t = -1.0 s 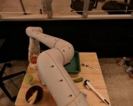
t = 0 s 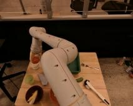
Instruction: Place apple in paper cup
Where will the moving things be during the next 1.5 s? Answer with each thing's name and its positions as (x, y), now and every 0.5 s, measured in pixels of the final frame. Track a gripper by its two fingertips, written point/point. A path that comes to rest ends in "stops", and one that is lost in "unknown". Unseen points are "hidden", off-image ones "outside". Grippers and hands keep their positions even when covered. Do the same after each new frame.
robot's right gripper: (36, 62)/(35, 62) (37, 62)/(33, 62) (41, 61)/(29, 62) (42, 61)/(28, 62)

